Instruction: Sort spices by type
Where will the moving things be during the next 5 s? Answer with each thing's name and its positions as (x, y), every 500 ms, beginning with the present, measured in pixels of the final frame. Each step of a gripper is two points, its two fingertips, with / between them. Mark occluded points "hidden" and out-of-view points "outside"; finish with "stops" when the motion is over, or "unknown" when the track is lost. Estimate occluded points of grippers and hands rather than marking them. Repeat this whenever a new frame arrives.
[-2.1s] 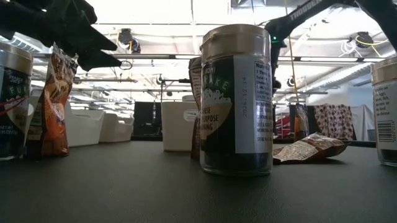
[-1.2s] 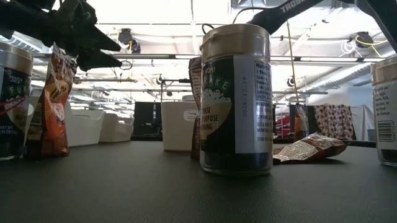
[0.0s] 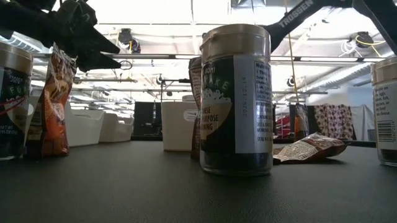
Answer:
spice jar with pale lid: hidden hidden hidden hidden hidden hidden hidden (210, 45) (202, 69) (195, 96) (192, 111)
left gripper: (120, 51)/(121, 66) (120, 51)/(121, 66) (120, 51)/(121, 66) (120, 51)/(121, 66) (120, 51)/(121, 66) (120, 51)/(121, 66) (120, 51)/(121, 66) (120, 51)/(121, 66) (120, 52)/(121, 67) (121, 57)/(123, 71) (122, 61)/(123, 75)
right gripper: (239, 121)/(234, 118) (239, 122)/(235, 119) (240, 124)/(236, 121) (240, 124)/(236, 122) (238, 118)/(234, 116) (235, 113)/(231, 111) (228, 62)/(225, 64) (211, 36)/(216, 40) (203, 56)/(209, 59) (199, 82)/(204, 85) (197, 99)/(202, 100)

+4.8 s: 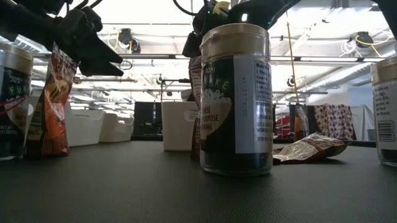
left gripper: (122, 61)/(123, 74) (123, 61)/(123, 75) (118, 32)/(127, 55) (102, 0)/(127, 21) outside outside outside (3, 6)/(38, 39) (3, 11)/(39, 45) (2, 23)/(36, 53) (1, 37)/(32, 62)
right gripper: (196, 98)/(201, 99) (198, 102)/(204, 102) (199, 49)/(197, 61) (211, 0)/(199, 23) outside outside (189, 9)/(202, 0) (188, 13)/(202, 1) stops

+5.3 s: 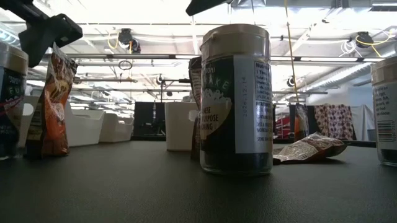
furikake seasoning jar with beige lid: (3, 100) (1, 100) (2, 100) (2, 100) (6, 87) (13, 64) (63, 41) (103, 57) (118, 99) (120, 116) (120, 122)
left gripper: (0, 45)/(30, 67) (0, 59)/(19, 79) (0, 66)/(19, 85) (0, 71)/(19, 90) (0, 57)/(24, 78) (0, 34)/(32, 58) (53, 21)/(71, 30) (102, 46)/(102, 44) (125, 92)/(113, 89) (126, 110)/(114, 107) (130, 107)/(118, 106)
right gripper: (187, 12)/(202, 1) (187, 12)/(202, 1) (187, 12)/(202, 1) (187, 12)/(202, 1) (192, 9)/(205, 1) (200, 4)/(212, 0) (191, 13)/(199, 14) (176, 26)/(184, 31) (163, 37)/(176, 42) (179, 56)/(190, 58) (188, 63)/(199, 65)

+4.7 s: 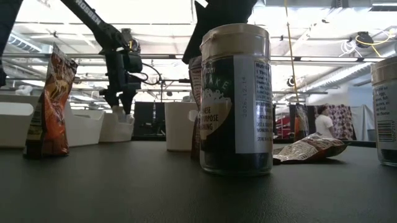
left gripper: (128, 114)/(115, 111) (131, 103)/(120, 102) (148, 27)/(148, 46) outside outside outside outside (274, 2)/(249, 28) (279, 12)/(249, 38) stops
right gripper: (184, 61)/(195, 64) (191, 64)/(202, 66) (209, 14)/(213, 21) (264, 11)/(267, 14) (268, 36)/(272, 42) (276, 35)/(277, 45) (279, 35)/(278, 44) stops

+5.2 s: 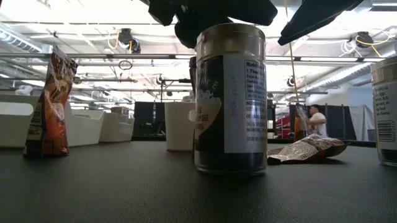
furikake seasoning jar with beige lid: (231, 100) (229, 100) (229, 100) (229, 100) (229, 100) (208, 22) (140, 5) (96, 22) (91, 47) (96, 76) (104, 98)
left gripper: (275, 15)/(247, 37) (259, 39)/(240, 45) (255, 45)/(238, 50) (254, 47)/(236, 54) (254, 48)/(236, 55) outside outside (100, 20)/(78, 20) (103, 36)/(83, 33) (110, 65)/(89, 61) (117, 89)/(98, 85)
right gripper: (282, 34)/(279, 43) (282, 34)/(279, 43) (282, 34)/(279, 43) (282, 34)/(279, 43) (282, 34)/(279, 43) (282, 34)/(279, 44) (281, 37)/(279, 45) (278, 42)/(277, 47) (268, 37)/(270, 41) (260, 32)/(262, 35) (258, 32)/(260, 35)

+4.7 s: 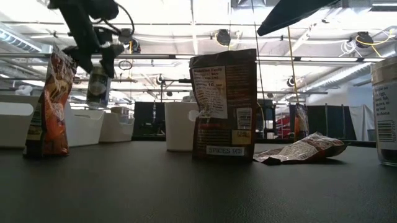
furikake seasoning jar with beige lid: (99, 88) (107, 104) (111, 114) (113, 120) stops
left gripper: (112, 77)/(91, 74) (120, 97)/(102, 93) (126, 107)/(107, 103) (130, 109)/(111, 106) (131, 98)/(115, 98) (146, 57)/(131, 66) (179, 7)/(181, 30) (236, 0)/(231, 19) (314, 0)/(301, 2) (381, 0)/(369, 14) (396, 13)/(393, 41)
right gripper: (258, 31)/(260, 34) (259, 32)/(261, 35) (259, 32)/(261, 35) (259, 32)/(260, 35) (258, 32)/(260, 35) (256, 33)/(258, 37) (255, 35)/(257, 38) (282, 24)/(284, 27) (300, 17)/(303, 19) outside outside

